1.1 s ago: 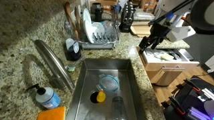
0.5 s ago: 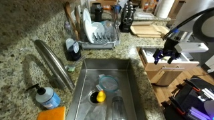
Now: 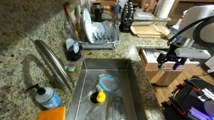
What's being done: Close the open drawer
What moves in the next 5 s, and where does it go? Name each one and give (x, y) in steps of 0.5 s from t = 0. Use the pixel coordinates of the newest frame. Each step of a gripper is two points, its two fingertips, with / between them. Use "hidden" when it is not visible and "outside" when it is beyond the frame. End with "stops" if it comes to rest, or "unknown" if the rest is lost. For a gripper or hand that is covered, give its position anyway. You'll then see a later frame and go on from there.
wooden drawer with metal handle: (168, 60) (168, 60) (168, 60) (168, 60) (168, 60) (168, 60) (167, 59) (164, 57) (164, 56) (163, 56) (162, 54)
gripper: (172, 69)/(159, 68) (177, 67)/(164, 65) (174, 67)/(161, 63) (176, 71)/(164, 66) (178, 74)/(166, 69) (177, 73)/(166, 67) (178, 71)/(170, 65) (181, 63)/(175, 56) (180, 60)/(175, 53) (176, 62)/(169, 56) (176, 63)/(168, 57)

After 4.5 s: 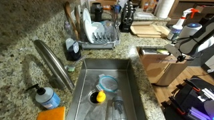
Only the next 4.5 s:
wooden drawer with metal handle: (164, 56) (162, 54) (160, 53) stops
gripper: (177, 62)/(169, 55) (176, 63)/(168, 57) (175, 61)/(169, 54) (173, 59)/(167, 53) (172, 59)/(167, 53) (172, 63)/(166, 57) (174, 64)/(167, 59) (173, 61)/(167, 55) (175, 63)/(170, 56) (180, 61)/(176, 54)

